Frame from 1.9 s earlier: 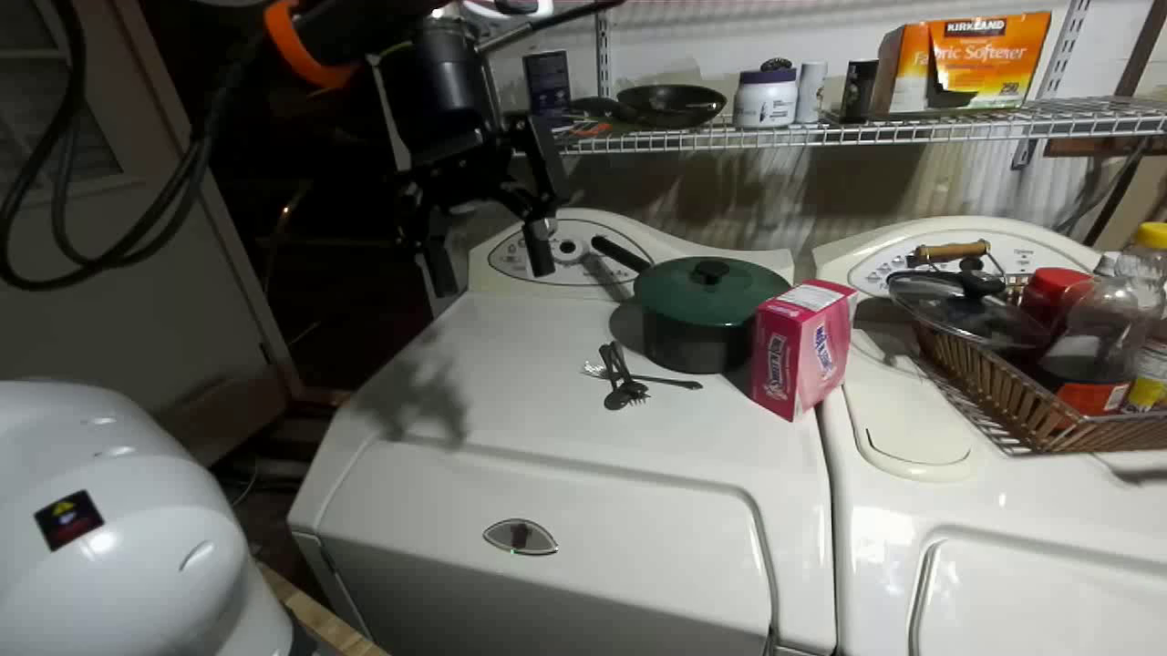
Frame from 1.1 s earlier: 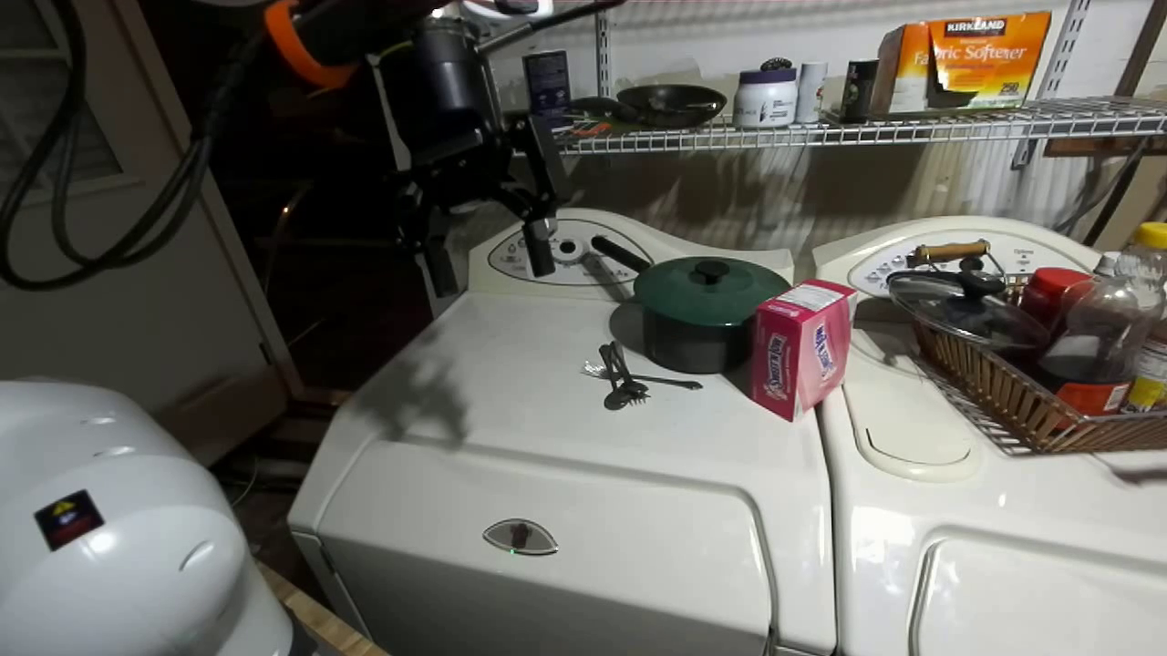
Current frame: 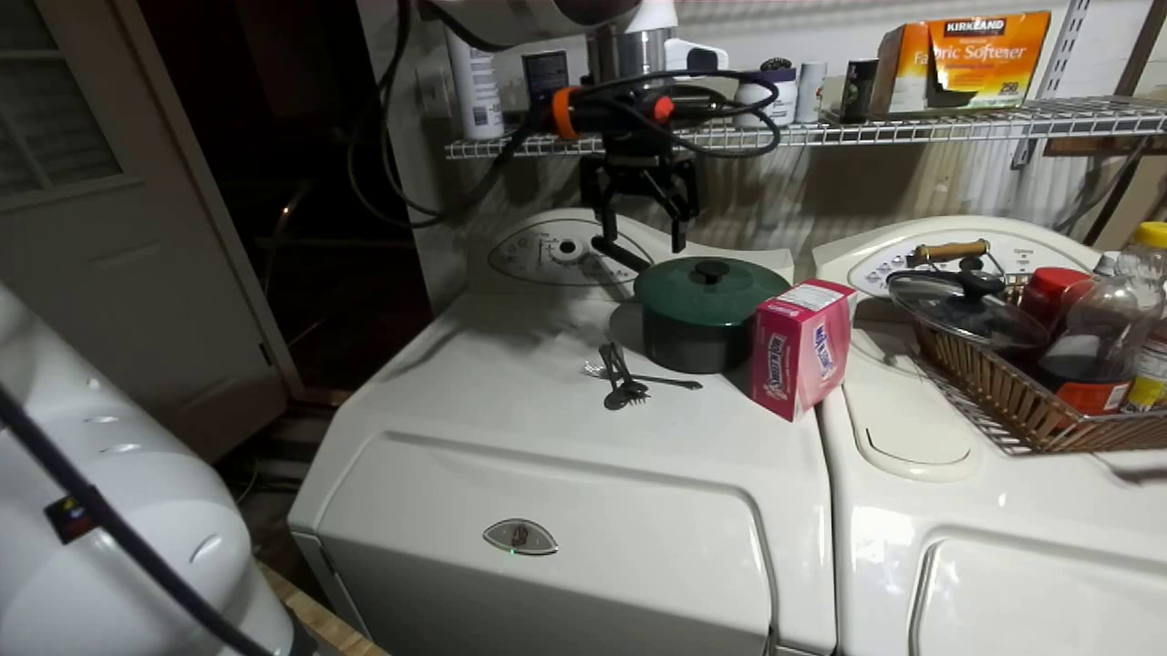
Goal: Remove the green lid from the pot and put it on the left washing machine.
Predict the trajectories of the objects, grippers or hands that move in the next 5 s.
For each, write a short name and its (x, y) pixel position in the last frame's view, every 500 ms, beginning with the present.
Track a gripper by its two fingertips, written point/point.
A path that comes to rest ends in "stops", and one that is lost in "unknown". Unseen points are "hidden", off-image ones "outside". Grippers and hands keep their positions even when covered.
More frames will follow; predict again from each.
green pot lid: (713, 292) (713, 292) (713, 292) (713, 292) (713, 292) (713, 292) (713, 292) (713, 292) (708, 289) (698, 274) (666, 260)
gripper: (677, 251)/(614, 243) (714, 251)/(660, 239) (738, 264)/(687, 250) (736, 270)/(687, 255) (730, 277)/(685, 261) (727, 278)/(688, 263) (730, 278)/(694, 264) (727, 280)/(699, 269) (725, 279)/(696, 268) (710, 263)/(680, 256) (688, 238)/(655, 233)

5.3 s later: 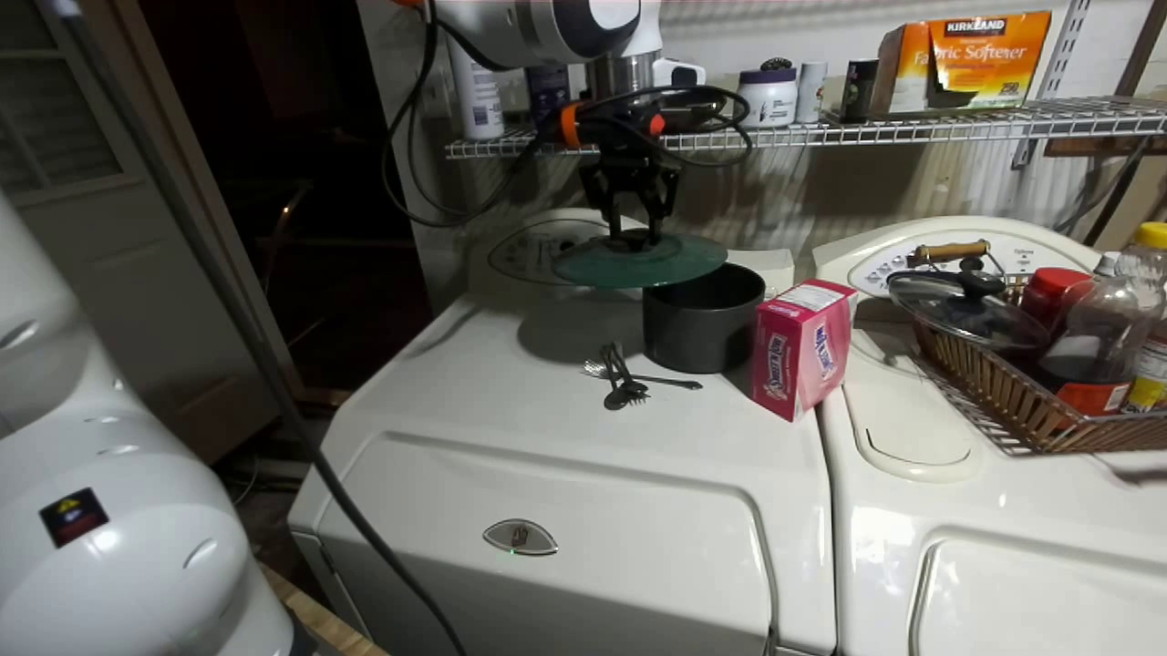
green pot lid: (640, 259) (580, 268) (520, 277) (510, 294) (500, 312) (502, 319) (512, 320) (523, 321) stops
gripper: (654, 243)/(620, 239) (588, 251)/(552, 250) (539, 259)/(502, 258) (540, 260)/(503, 259) (517, 296)/(481, 298) (519, 295)/(486, 301) (533, 295)/(503, 302) (536, 301)/(507, 308) (533, 306)/(506, 312) (538, 309)/(511, 315) (551, 271)/(508, 281)

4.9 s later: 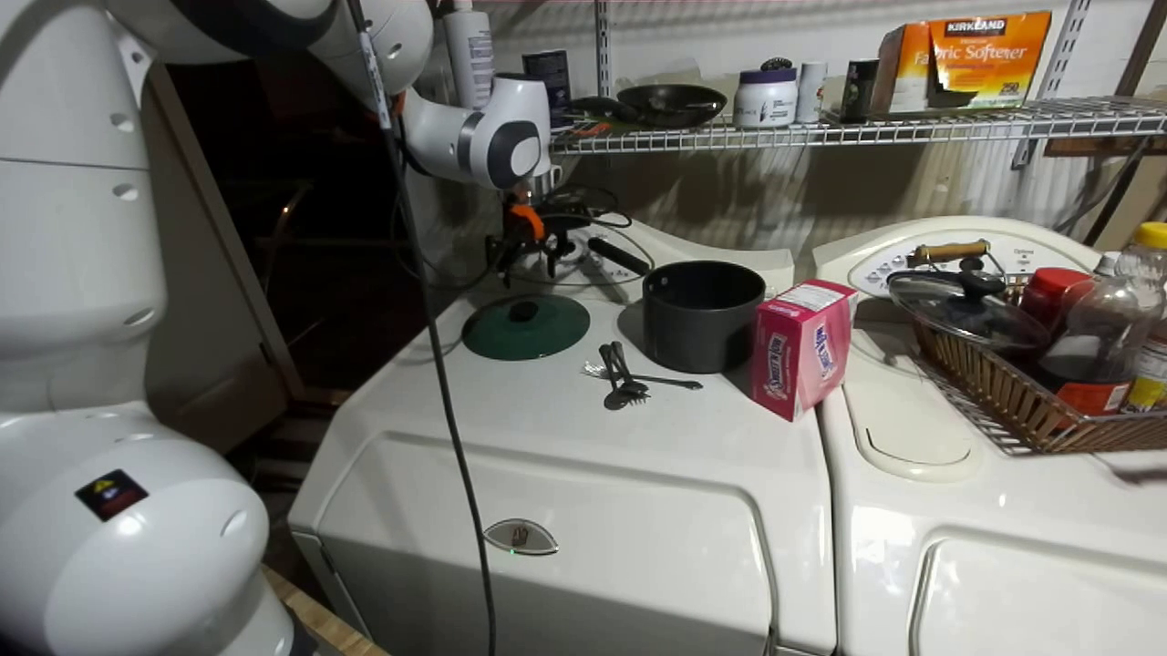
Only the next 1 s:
gripper: (550, 277)/(509, 286) (537, 265)/(485, 267) (529, 231)/(474, 227)

